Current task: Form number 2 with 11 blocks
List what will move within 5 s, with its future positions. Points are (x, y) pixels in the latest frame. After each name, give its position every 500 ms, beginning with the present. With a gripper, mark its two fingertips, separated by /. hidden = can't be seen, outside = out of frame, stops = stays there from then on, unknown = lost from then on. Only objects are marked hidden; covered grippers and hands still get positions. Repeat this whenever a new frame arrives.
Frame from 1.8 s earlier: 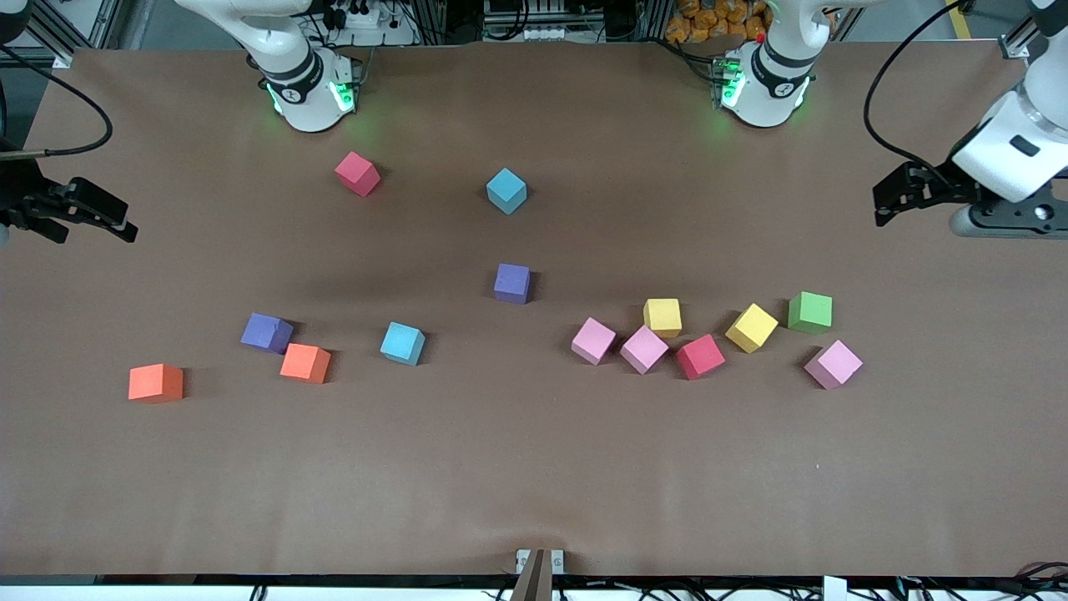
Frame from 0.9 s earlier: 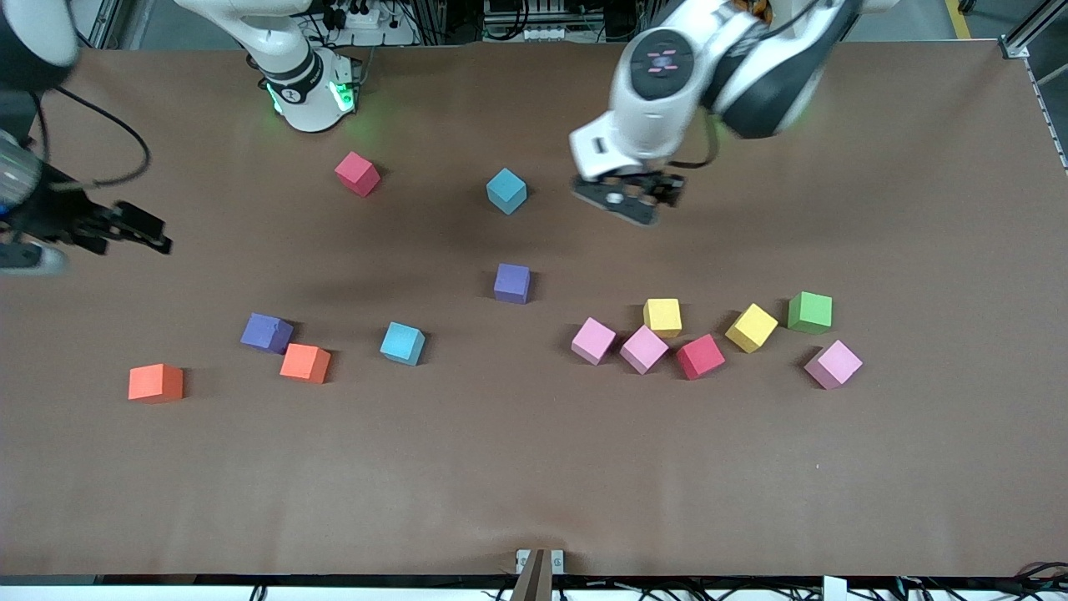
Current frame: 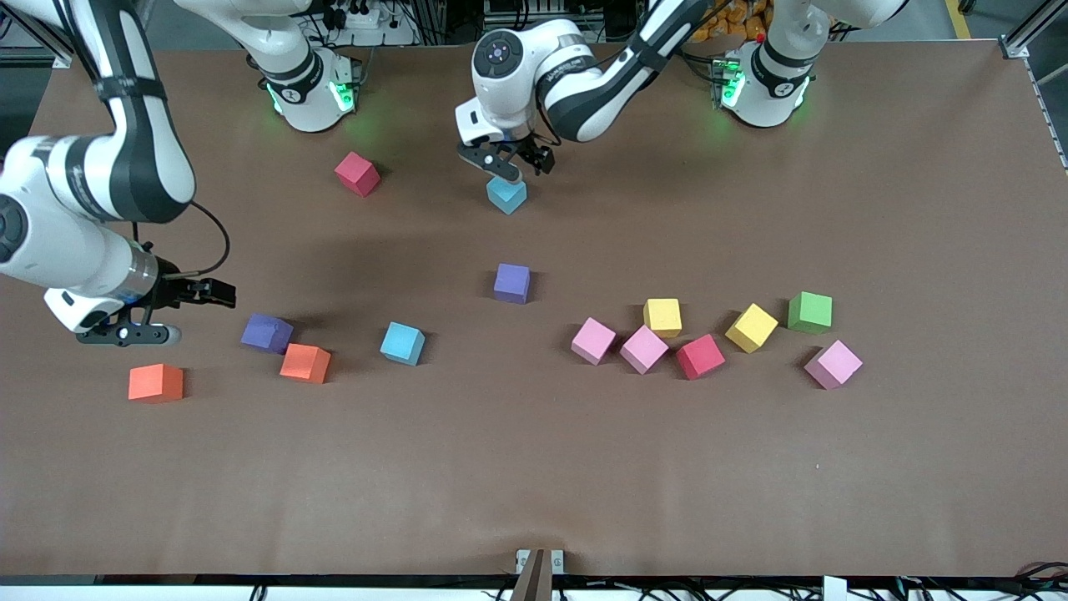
light blue block: (506, 190) (506, 190) (506, 190) (505, 190) (504, 189) hidden hidden (532, 169) stops
purple block: (267, 332) (267, 332) (267, 332) (267, 332) (267, 332) (267, 334) (267, 336) (268, 335) (276, 326) (284, 318) (295, 309)
robot's left gripper: (500, 152)/(537, 171) (490, 161)/(524, 181) (483, 179)/(517, 199) (484, 182)/(517, 200) (484, 187)/(508, 193) (510, 184)/(535, 181) (522, 171)/(547, 168) (517, 170)/(541, 168) (511, 170)/(542, 169) (504, 174)/(543, 174) (511, 175)/(551, 174)
robot's right gripper: (181, 303)/(232, 302) (193, 316)/(240, 318) (218, 334)/(263, 335) (226, 335)/(270, 337) (238, 333)/(281, 336) (242, 332)/(284, 335) (242, 331)/(284, 334) (244, 333)/(286, 336) (254, 335)/(280, 337) (253, 335)/(280, 335) (276, 310)/(302, 306)

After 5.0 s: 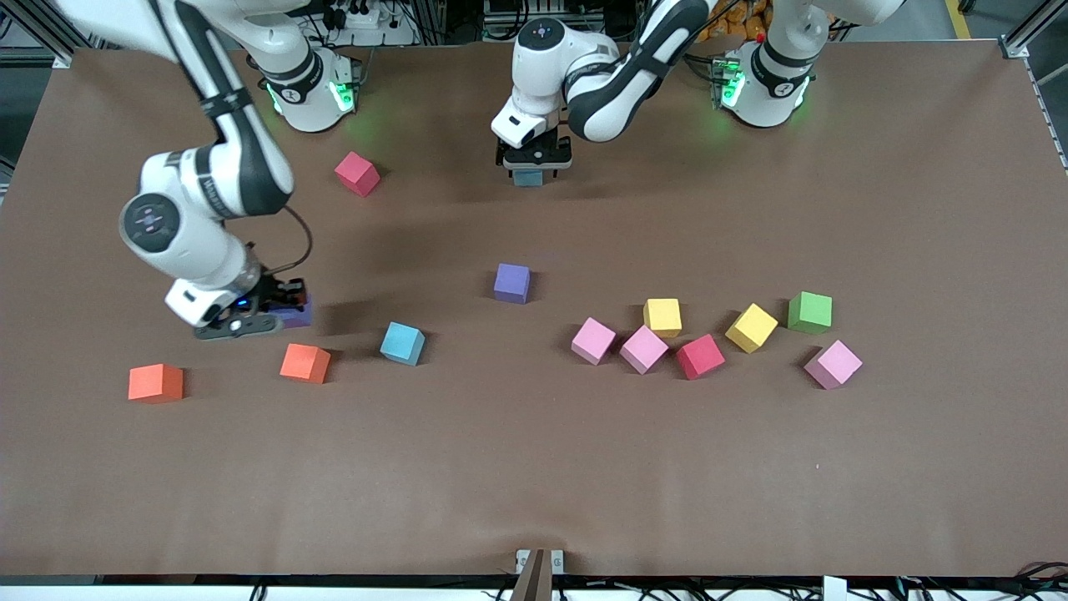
purple block: (292, 311) (345, 289) (384, 274) (461, 207) (472, 194) (480, 182) (485, 177) (489, 175) (494, 172) stops
robot's left gripper: (510, 174)/(551, 174) (535, 215)/(579, 213) (577, 286)/(621, 273) (595, 336)/(635, 312) (595, 358)/(629, 328) (593, 360)/(621, 326) (579, 356)/(606, 322) (580, 361)/(606, 328) (580, 361)/(605, 330) (584, 357)/(600, 337) (580, 354)/(597, 334)
robot's right gripper: (272, 311)/(299, 307) (323, 297)/(348, 286) (390, 264)/(410, 247) (440, 226)/(451, 205) (475, 194)/(478, 173) (478, 188)/(478, 168) (486, 185)/(486, 164) (489, 183)/(489, 163) (492, 179)/(493, 159) stops

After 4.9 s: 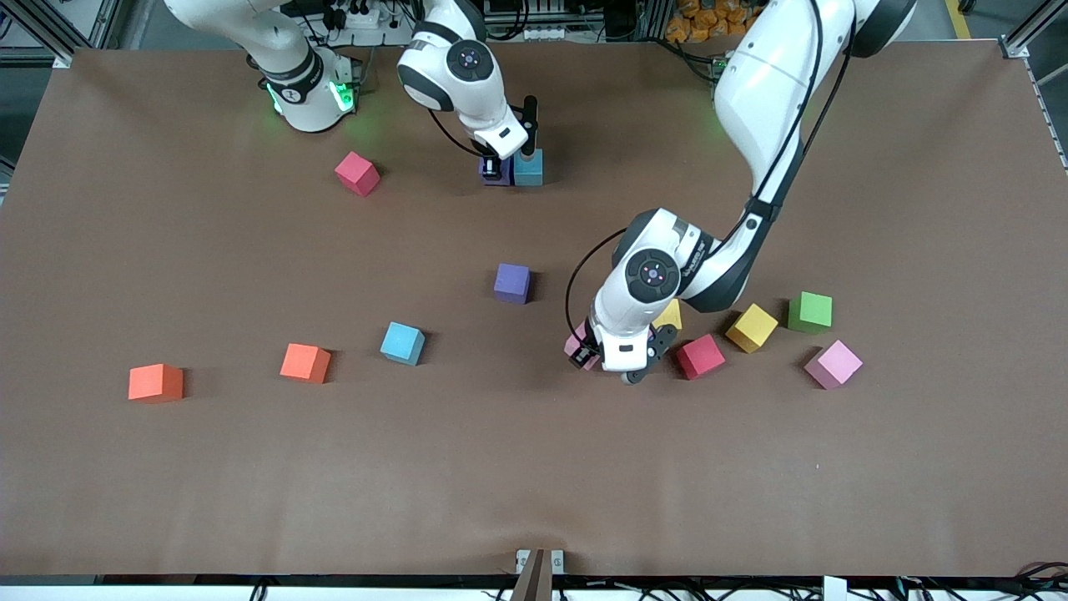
pink block: (586, 344) (586, 328) (581, 293) (585, 263) (582, 259) (579, 248) (577, 230) (572, 203) (568, 187) (562, 174) (559, 168)
robot's left gripper: (580, 358)/(596, 338) (581, 341)/(599, 320) (577, 306)/(594, 285) (584, 275)/(597, 252) (585, 275)/(591, 249) (583, 263)/(584, 238) (581, 242)/(579, 217) (577, 216)/(574, 192) (572, 197)/(569, 174) (564, 185)/(563, 162) (562, 181)/(561, 158)
robot's right gripper: (495, 176)/(497, 156) (498, 176)/(499, 156) (499, 178)/(500, 153) (498, 183)/(500, 146) (496, 187)/(499, 150) (491, 186)/(496, 148) (460, 212)/(472, 174) (388, 273)/(418, 235) (259, 323)/(306, 295) (236, 325)/(285, 311) (269, 333)/(317, 322)

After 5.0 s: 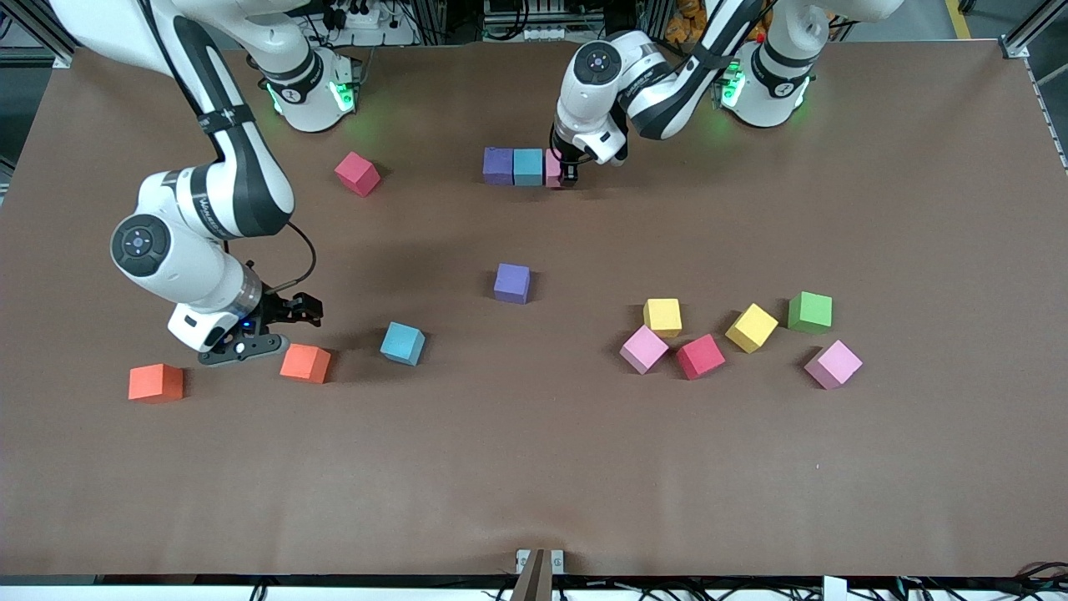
robot's left gripper: (562, 181)/(561, 158) (556, 177)/(556, 155) (557, 177)/(556, 155) (557, 177)/(557, 155) (558, 180)/(557, 152) (556, 184)/(555, 148) (553, 185)/(552, 148) (554, 178)/(554, 140) (563, 178)/(569, 140) (599, 211)/(620, 174) (641, 254)/(678, 228)

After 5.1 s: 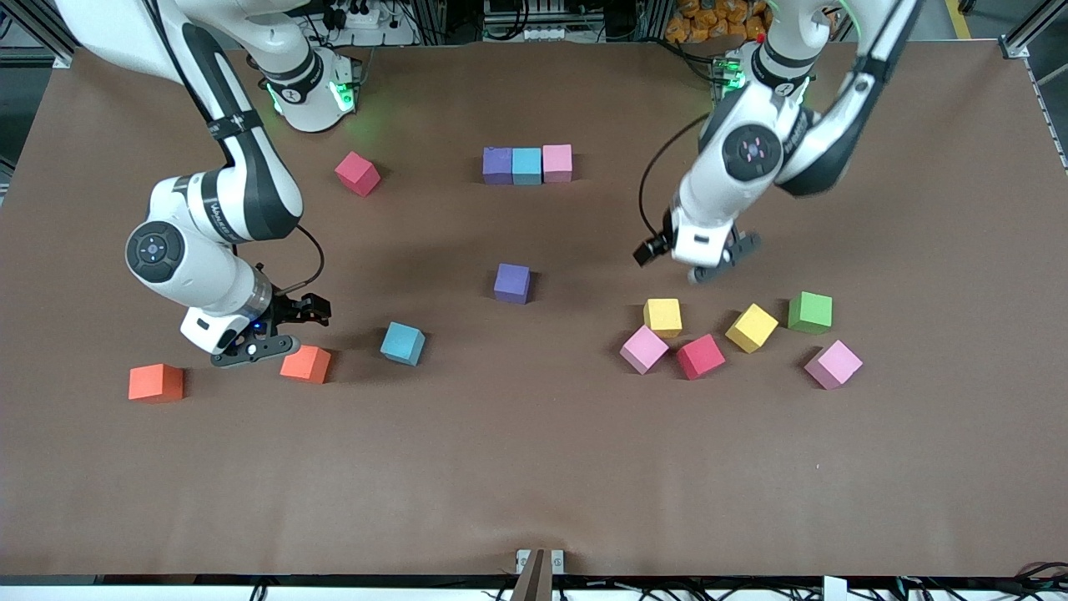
yellow block: (662, 316) (662, 316) (662, 316) (662, 316) (662, 316) (662, 316) hidden hidden hidden (556, 204) (556, 202)
robot's left gripper: (644, 262)/(682, 237) (640, 311)/(683, 294) (640, 317)/(683, 303) (640, 316)/(682, 302) (642, 322)/(683, 309) (647, 323)/(673, 315) (614, 295)/(639, 291) (570, 241)/(595, 239) (549, 212)/(572, 208) (543, 201)/(565, 195) (544, 200)/(567, 195)
robot's right gripper: (277, 333)/(324, 322) (284, 340)/(331, 330) (346, 347)/(391, 343) (373, 349)/(417, 350) (376, 345)/(417, 353) (379, 346)/(419, 357) (390, 346)/(421, 355) (393, 348)/(417, 355) stops

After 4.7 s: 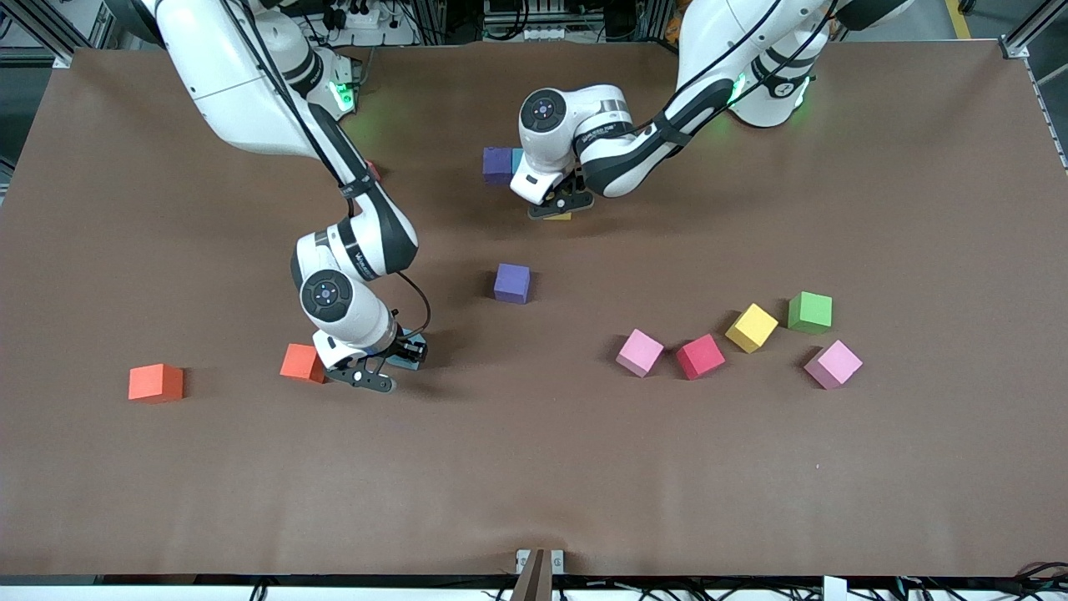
light blue block: (404, 349) (397, 352) (397, 352) (397, 352) (397, 352) (397, 352) (398, 352) (398, 352) (407, 351) (434, 341) (468, 319)
robot's left gripper: (544, 200)/(567, 195) (544, 200)/(567, 195) (544, 198)/(567, 193) (544, 198)/(567, 193) (540, 197)/(575, 189) (540, 199)/(578, 191) (541, 201)/(579, 192) (539, 201)/(578, 192) (533, 203)/(572, 194) (529, 227)/(570, 216) (560, 279)/(603, 267)
robot's right gripper: (391, 351)/(415, 358) (384, 355)/(408, 362) (382, 355)/(407, 362) (383, 354)/(407, 361) (383, 353)/(408, 359) (383, 353)/(407, 359) (383, 352)/(407, 359) (383, 352)/(408, 358) (391, 353)/(416, 359) (415, 343)/(441, 347) (455, 319)/(481, 323)

